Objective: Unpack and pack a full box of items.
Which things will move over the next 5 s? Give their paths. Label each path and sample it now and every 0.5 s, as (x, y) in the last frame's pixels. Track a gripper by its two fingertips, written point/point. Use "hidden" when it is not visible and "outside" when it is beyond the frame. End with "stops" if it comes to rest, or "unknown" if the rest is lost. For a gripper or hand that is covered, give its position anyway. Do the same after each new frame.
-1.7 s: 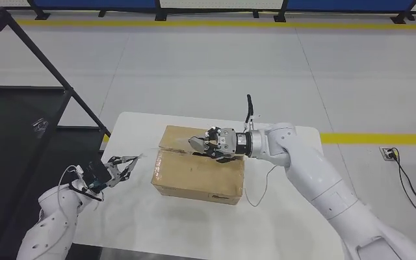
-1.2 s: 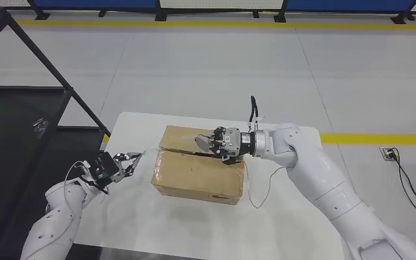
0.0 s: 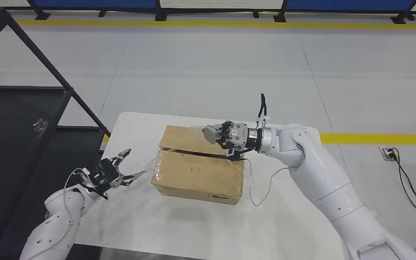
robot's left gripper: (126, 146)/(146, 173) (118, 141)/(143, 168) (126, 145)/(152, 176) (124, 134)/(152, 166) (129, 133)/(155, 167) (132, 133)/(158, 166) (128, 126)/(155, 158) (129, 122)/(156, 153) (133, 120)/(159, 150) (135, 119)/(161, 149) (137, 119)/(163, 150)
robot's right gripper: (202, 130)/(202, 130) (199, 128)/(199, 128) (199, 127)/(199, 127) (198, 130)/(198, 131) (200, 135)/(200, 135) (199, 136)/(199, 137) (197, 143)/(197, 143) (197, 142)/(197, 143) (202, 135)/(202, 136) (208, 133)/(208, 133) (208, 131)/(208, 131)

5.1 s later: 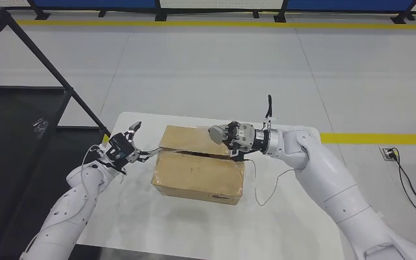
clear tape strip: (185, 144) (186, 143) (187, 143) (189, 144) (190, 144) (192, 146) (194, 147) (194, 149) (196, 149) stops
robot's left gripper: (136, 119)/(162, 150) (134, 119)/(162, 149) (138, 120)/(165, 151) (140, 118)/(168, 147) (144, 119)/(171, 148) (147, 120)/(172, 150) (150, 121)/(173, 151) (151, 121)/(174, 152) (152, 122)/(175, 153) (156, 122)/(178, 153) (163, 122)/(184, 154)
robot's right gripper: (208, 130)/(208, 130) (208, 127)/(208, 127) (211, 126)/(210, 126) (211, 126)/(211, 126) (211, 126)/(211, 126) (213, 131)/(213, 131) (216, 128)/(215, 136) (218, 124)/(215, 139) (224, 122)/(220, 138) stops

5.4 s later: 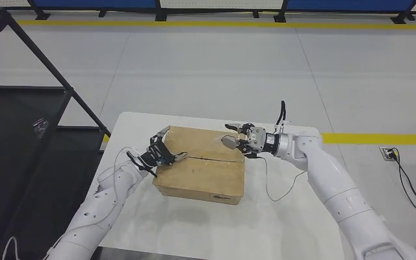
clear tape strip: (198, 151) (200, 151) (201, 162) stops
robot's right gripper: (226, 123)/(222, 141) (231, 120)/(226, 139) (240, 115)/(233, 141) (268, 124)/(257, 168) (268, 121)/(254, 166) (258, 126)/(245, 167) (246, 136)/(241, 166) (232, 163)/(244, 176) (224, 168)/(244, 173) (229, 170)/(246, 173) (238, 168)/(239, 168)

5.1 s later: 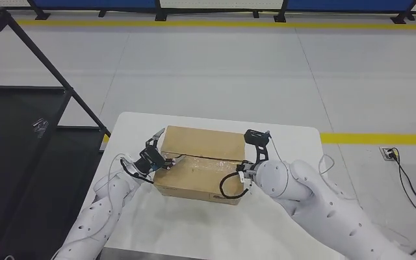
robot's right gripper: (239, 167)/(239, 167) (239, 159)/(239, 159) (235, 147)/(235, 147) (231, 149)/(232, 149) (209, 161)/(246, 160) (200, 174)/(241, 158) (202, 181)/(237, 161) (206, 179)/(239, 164) (219, 172)/(233, 167) (231, 164)/(232, 164) (231, 154)/(231, 154)

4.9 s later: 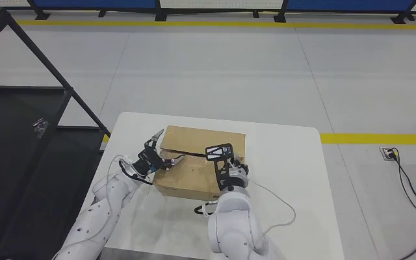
clear tape strip: (200, 163) (197, 160) (194, 156) (191, 151) (188, 146) (186, 144) (187, 143) (196, 145) (195, 142) (190, 139) (191, 137)
robot's left gripper: (159, 126)/(185, 156) (156, 125)/(183, 155) (156, 125)/(183, 155) (153, 125)/(181, 155) (145, 125)/(175, 154) (145, 128)/(172, 158) (146, 127)/(174, 156) (152, 124)/(178, 155) (141, 120)/(170, 148) (139, 125)/(167, 154) (141, 125)/(169, 154)
robot's right gripper: (232, 156)/(232, 156) (222, 148)/(223, 148) (211, 144)/(211, 144) (204, 137)/(205, 137) (201, 134)/(201, 134) (198, 132)/(199, 132) (199, 131)/(199, 131) (219, 130)/(219, 130) (220, 126)/(220, 126) (211, 122)/(212, 122) (207, 122)/(207, 122)

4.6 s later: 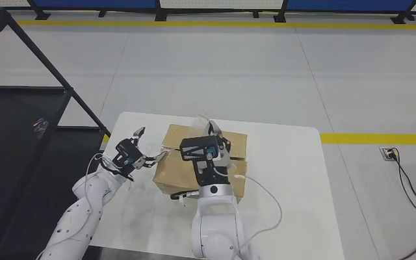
brown cardboard box: (201, 164) (203, 164) (204, 164) (204, 164) (205, 164) (207, 164) (209, 164) stops
clear tape strip: (188, 138) (191, 137) (197, 140) (203, 143) (208, 146) (212, 150) (209, 145) (203, 142) (200, 140) (196, 137) (195, 135)
robot's left gripper: (140, 125)/(168, 154) (141, 125)/(169, 154) (144, 121)/(171, 152) (157, 120)/(180, 152) (164, 121)/(186, 153) (168, 121)/(189, 154) (152, 120)/(178, 152) (142, 126)/(171, 157) (150, 128)/(176, 158) (150, 128)/(176, 157) (135, 123)/(166, 152)
robot's right gripper: (209, 122)/(210, 122) (210, 122)/(211, 122) (224, 126)/(225, 126) (232, 129)/(232, 129) (239, 131)/(239, 131) (243, 139)/(244, 139) (239, 130)/(239, 130) (229, 124)/(229, 124) (225, 123)/(225, 123) (215, 122)/(215, 122) (216, 118)/(216, 118)

